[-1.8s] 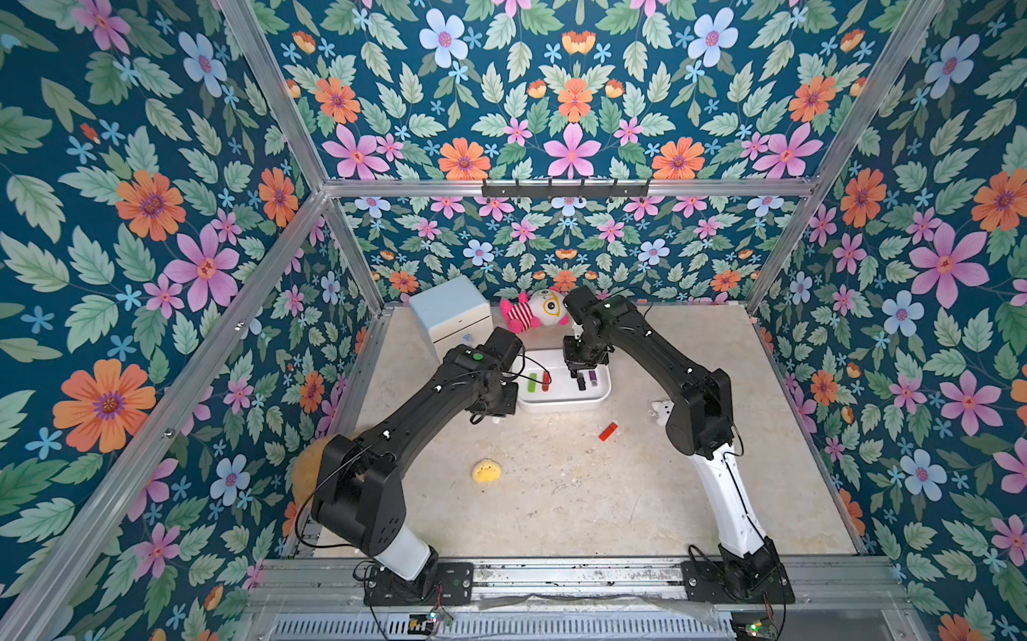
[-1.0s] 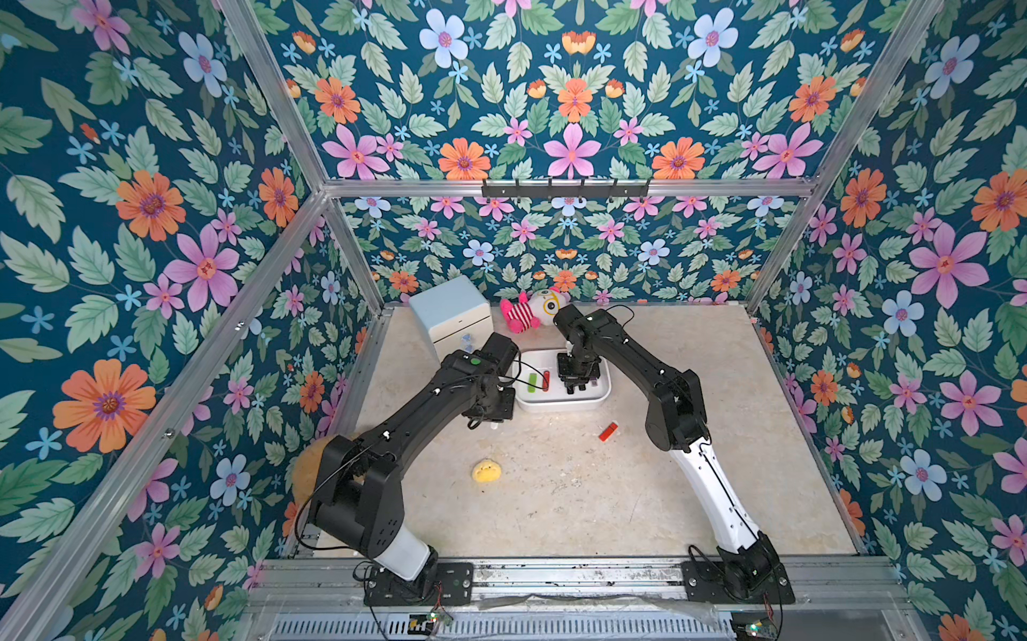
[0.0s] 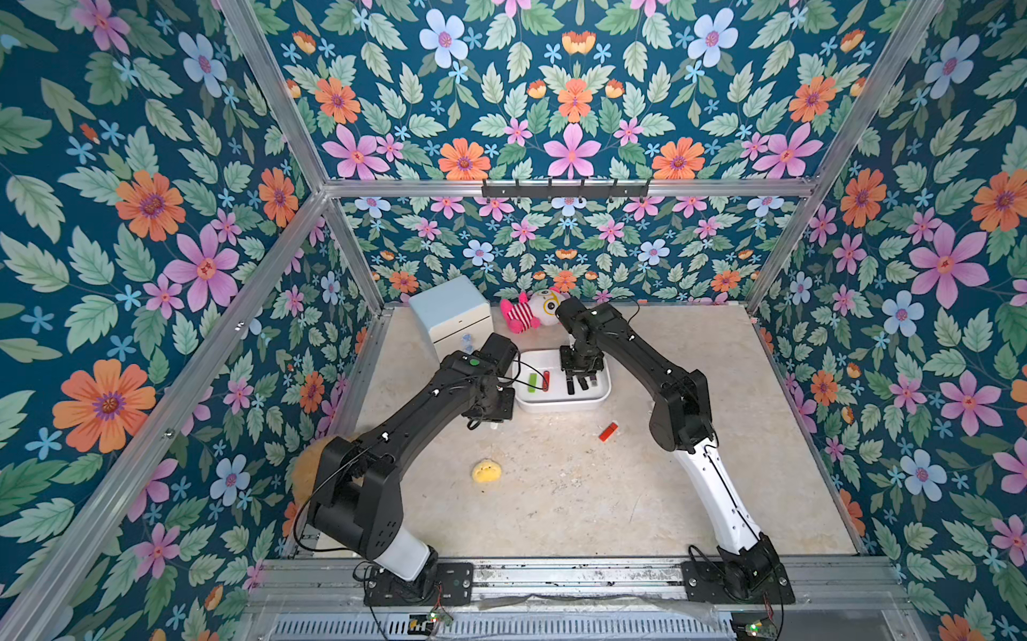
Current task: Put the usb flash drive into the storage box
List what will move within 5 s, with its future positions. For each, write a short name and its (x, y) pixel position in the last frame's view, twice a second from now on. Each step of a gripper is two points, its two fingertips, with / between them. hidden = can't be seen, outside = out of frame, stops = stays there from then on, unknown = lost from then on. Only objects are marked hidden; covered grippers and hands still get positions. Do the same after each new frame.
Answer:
white usb flash drive: (496, 421) hidden hidden (554, 382) stops
robot's left gripper: (493, 414)/(499, 415) (509, 387)/(516, 387) (542, 370)/(548, 371) (554, 376)/(559, 377) (557, 380)/(562, 381) (555, 377)/(569, 380) (556, 359)/(573, 363) (544, 356)/(564, 360) (538, 358)/(558, 362) (534, 361)/(554, 365) (532, 365)/(552, 369)
robot's right gripper: (569, 374)/(579, 374) (600, 381)/(615, 381) (632, 413)/(651, 416) (641, 426)/(661, 431) (641, 428)/(661, 433) (624, 432)/(644, 438) (608, 437)/(629, 441) stops

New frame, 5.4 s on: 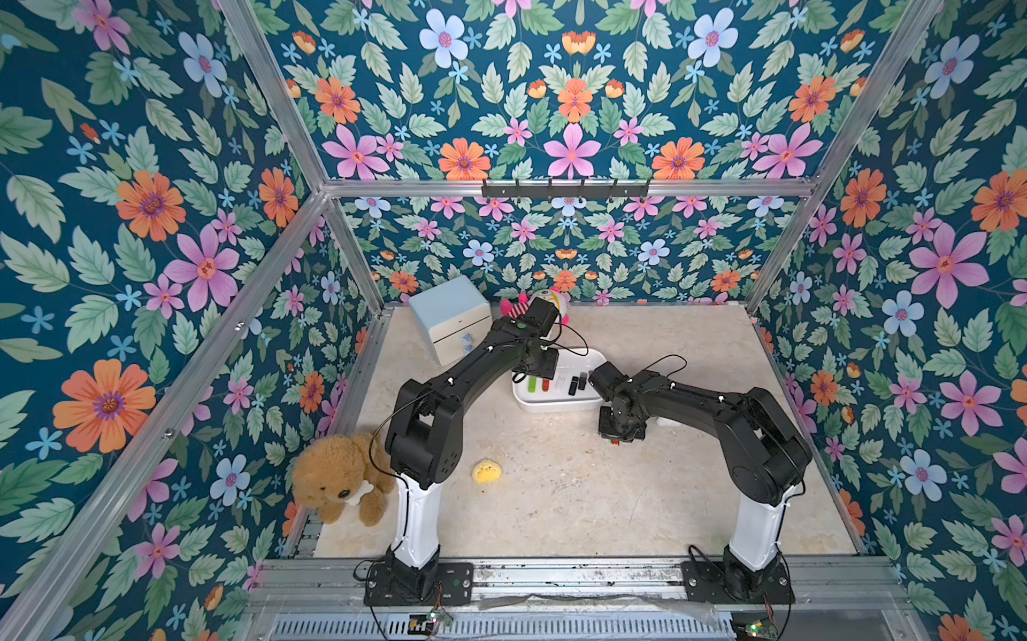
red usb flash drive: (616, 436) (622, 432) (628, 427) (603, 394) (573, 376) (561, 374) stops
robot's left gripper: (531, 367)/(551, 371) (527, 365)/(548, 369) (519, 364)/(540, 368) (493, 372)/(516, 373) (472, 387)/(496, 387) (465, 393)/(489, 392) (462, 395)/(487, 394) (461, 395)/(485, 394) (459, 397)/(483, 395) (458, 397)/(483, 395) (436, 380)/(478, 377)
robot's right gripper: (613, 437)/(618, 438) (614, 438)/(618, 438) (625, 435)/(629, 435) (601, 388)/(605, 389) (567, 371)/(571, 371) (559, 375)/(563, 374) (554, 373)/(558, 373) (556, 372)/(559, 372) (556, 373)/(559, 373) (552, 372)/(563, 372) (555, 356)/(590, 356)

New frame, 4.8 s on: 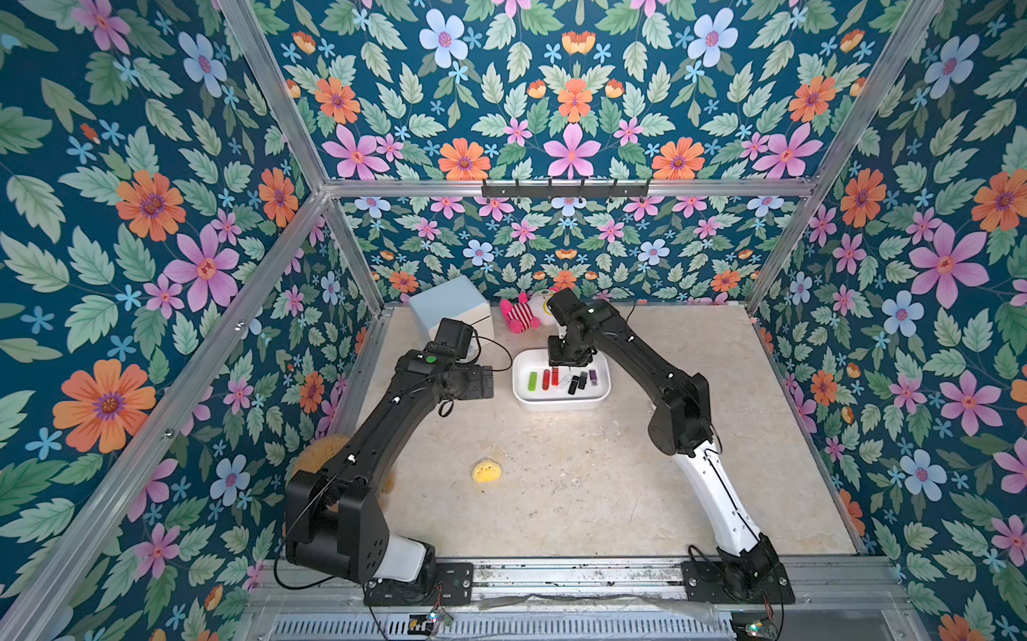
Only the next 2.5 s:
robot's left gripper: (445, 389)/(486, 386) (409, 383)/(454, 377) (396, 407)/(439, 400) (404, 396)/(444, 390) stops
robot's right gripper: (552, 362)/(568, 362) (600, 374)/(642, 375) (689, 401)/(733, 415) (718, 400)/(764, 414) (705, 402)/(746, 414) (701, 388)/(742, 398)

